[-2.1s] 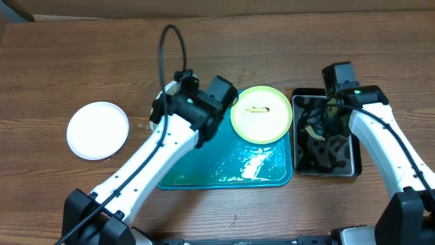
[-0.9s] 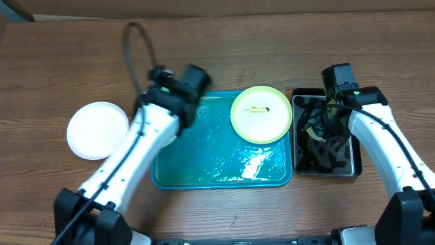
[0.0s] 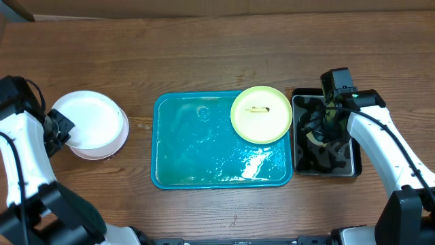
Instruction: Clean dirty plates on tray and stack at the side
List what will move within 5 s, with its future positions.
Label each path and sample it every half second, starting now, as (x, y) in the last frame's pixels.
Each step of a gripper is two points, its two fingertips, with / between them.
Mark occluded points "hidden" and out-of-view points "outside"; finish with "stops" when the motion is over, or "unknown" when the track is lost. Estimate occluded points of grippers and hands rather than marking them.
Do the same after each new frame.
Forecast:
white plate: (87, 120) (98, 130) stops
green and yellow sponge: (317, 134) (317, 135) (326, 132) (320, 137) (315, 142) (312, 145) (318, 143) (321, 142) (318, 141) (319, 137) (321, 132)
black water tray: (326, 132) (326, 132) (326, 132) (326, 131) (327, 130) (328, 128) (336, 125) (341, 124) (341, 126) stops
robot's left gripper: (62, 141)/(62, 141) (69, 145)/(81, 132) (127, 110)/(141, 101) (181, 110)/(197, 109) (182, 112)/(198, 111) stops
robot's right gripper: (325, 131)/(325, 131) (325, 132)/(325, 132) (333, 130)/(333, 130) (316, 140)/(316, 140) (318, 145)/(318, 145) (309, 148)/(309, 148) (311, 150)/(311, 150) (309, 156)/(309, 156) (319, 152)/(320, 152) (324, 135)/(325, 135) (336, 111)/(336, 111)

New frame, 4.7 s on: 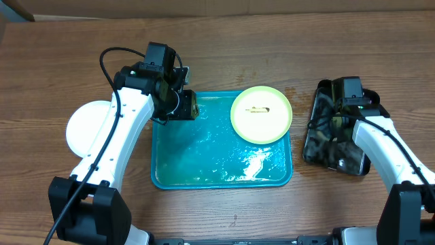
green and yellow sponge: (325, 131) (319, 132) (313, 133) (311, 138) (316, 147) (315, 149) (322, 154) (321, 132) (313, 111) (307, 117) (314, 137)
black water tray: (341, 127) (336, 127) (332, 126) (331, 126) (337, 128) (335, 129) (333, 131) (333, 131) (331, 131) stops
robot's left gripper: (181, 113)/(197, 113) (181, 113)/(197, 113) (181, 114)/(197, 114) (181, 114)/(197, 114) (181, 114)/(197, 114) (181, 114)/(197, 114) (181, 115)/(197, 114) (181, 115)/(197, 114) (181, 115)/(197, 115) (180, 115)/(198, 115) (194, 112)/(214, 112)
robot's right gripper: (333, 126)/(334, 126) (334, 111)/(334, 111) (310, 113)/(310, 113) (312, 141)/(312, 141) (325, 138)/(325, 138) (311, 156)/(311, 156) (336, 158)/(336, 158) (325, 119)/(325, 119) (319, 106)/(319, 106) (309, 120)/(309, 120) (316, 135)/(317, 135)

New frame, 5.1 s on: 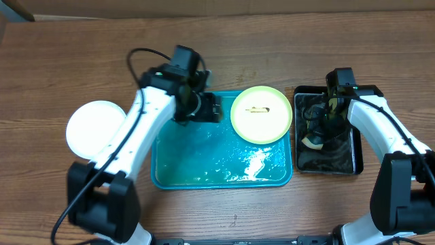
yellow plate: (261, 115) (261, 115) (263, 115) (264, 125) (244, 130) (224, 129) (221, 133) (221, 137) (224, 139) (226, 141) (228, 142)
green and yellow sponge: (314, 138) (314, 140) (314, 140) (314, 140) (313, 139) (310, 131) (302, 136) (276, 133) (243, 127) (232, 128) (236, 135)
robot's left gripper: (198, 117)/(224, 117) (239, 139)/(262, 132) (245, 144)/(260, 138) (241, 144)/(242, 144) (213, 144)/(213, 144) (196, 133)/(196, 133) (190, 136)/(190, 136) (192, 131)/(192, 131) (194, 144)/(194, 144) stops
robot's right gripper: (316, 135)/(318, 135) (316, 136)/(318, 136) (317, 137)/(318, 137) (317, 137)/(318, 137) (316, 137)/(317, 137) (310, 130)/(310, 130) (298, 133)/(298, 133) (298, 112)/(298, 112) (241, 120)/(241, 120) (227, 128)/(227, 128) (220, 138)/(220, 138)

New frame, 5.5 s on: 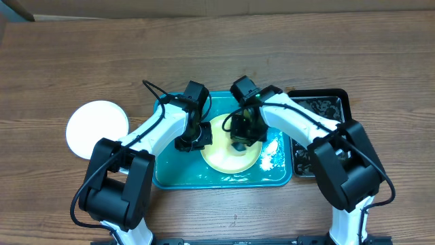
yellow plate: (230, 144) (229, 144) (223, 141) (191, 115) (186, 106) (180, 99) (178, 98) (156, 110) (133, 120) (108, 126) (100, 128)
green and yellow sponge: (240, 142) (253, 132) (275, 119) (318, 125) (316, 133) (313, 141) stops
robot's left gripper: (199, 147)/(199, 147) (199, 147)/(199, 147) (191, 142)/(191, 142) (162, 116)/(162, 116) (156, 105)/(156, 105) (160, 98)/(160, 98) (159, 98)/(159, 98) (145, 103)/(145, 103) (89, 125)/(90, 125) (72, 140)/(73, 140) (70, 140)/(92, 121)
robot's right gripper: (243, 142)/(243, 142) (254, 140)/(254, 140) (281, 115)/(282, 115) (323, 121)/(323, 121) (318, 130)/(318, 130) (317, 138)/(317, 138) stops

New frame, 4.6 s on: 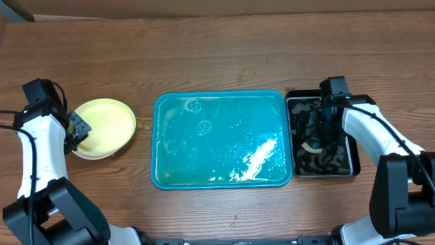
green and yellow sponge: (313, 142) (312, 139) (309, 143) (309, 139) (309, 155) (319, 144) (316, 155) (316, 164) (321, 111) (317, 127) (296, 122)
black water tray: (322, 133) (322, 133) (322, 133) (327, 122) (330, 127) (345, 120) (340, 128) (337, 136) (337, 136) (337, 136) (321, 131)
robot's left gripper: (67, 145)/(78, 135) (78, 136)/(99, 117) (131, 122)/(156, 113) (135, 124)/(160, 116) stops
robot's right gripper: (316, 139)/(318, 139) (317, 139)/(317, 140) (311, 132)/(312, 132) (317, 147)/(317, 147) (305, 159)/(305, 159) (325, 145)/(325, 145) (316, 152)/(316, 152) (320, 161)/(320, 161) (326, 108)/(326, 108) (320, 126)/(320, 126) (296, 122)/(296, 122)

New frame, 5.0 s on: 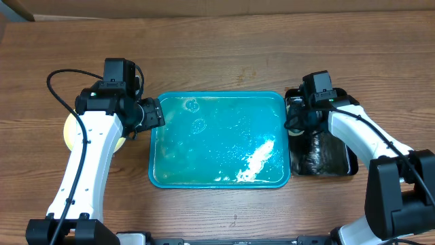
green and yellow sponge: (296, 122) (296, 127) (301, 128) (306, 129) (310, 131) stops
robot's left gripper: (135, 125)/(159, 118) (135, 126)/(160, 118) (134, 126)/(160, 118) (134, 124)/(163, 117) (145, 134)/(179, 132) (140, 146)/(176, 144) (131, 149)/(170, 151) (131, 156)/(170, 158) stops
robot's right gripper: (296, 122)/(296, 122) (299, 126)/(299, 126) (308, 129)/(317, 130) (306, 114)/(323, 116) (296, 114)/(327, 119) (303, 120)/(338, 127) (322, 135)/(360, 139) (322, 135)/(359, 139) (330, 136)/(369, 139) (336, 132)/(372, 131) (318, 138)/(352, 138)

